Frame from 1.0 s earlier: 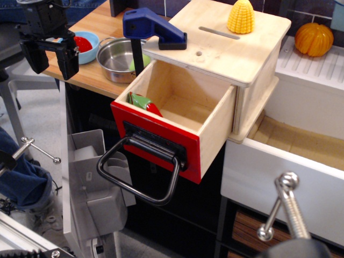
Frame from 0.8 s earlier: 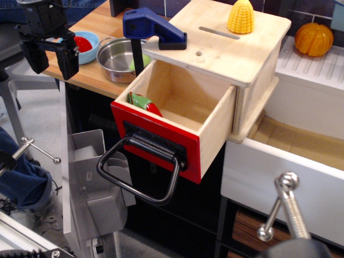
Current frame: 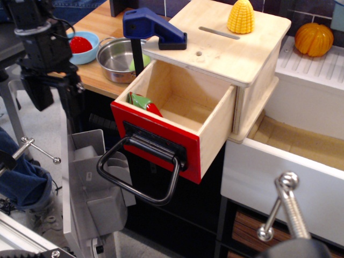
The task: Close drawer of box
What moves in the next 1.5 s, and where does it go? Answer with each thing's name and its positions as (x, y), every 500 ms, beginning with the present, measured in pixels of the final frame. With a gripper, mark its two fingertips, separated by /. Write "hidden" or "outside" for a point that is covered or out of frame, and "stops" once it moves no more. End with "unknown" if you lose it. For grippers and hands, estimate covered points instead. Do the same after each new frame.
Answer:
wooden drawer with red front and black handle: (171, 123) (171, 123) (171, 123) (176, 117)
black robot gripper: (43, 109)/(74, 117) (67, 149)/(101, 158) (98, 168)/(136, 180) (122, 144)/(160, 154)

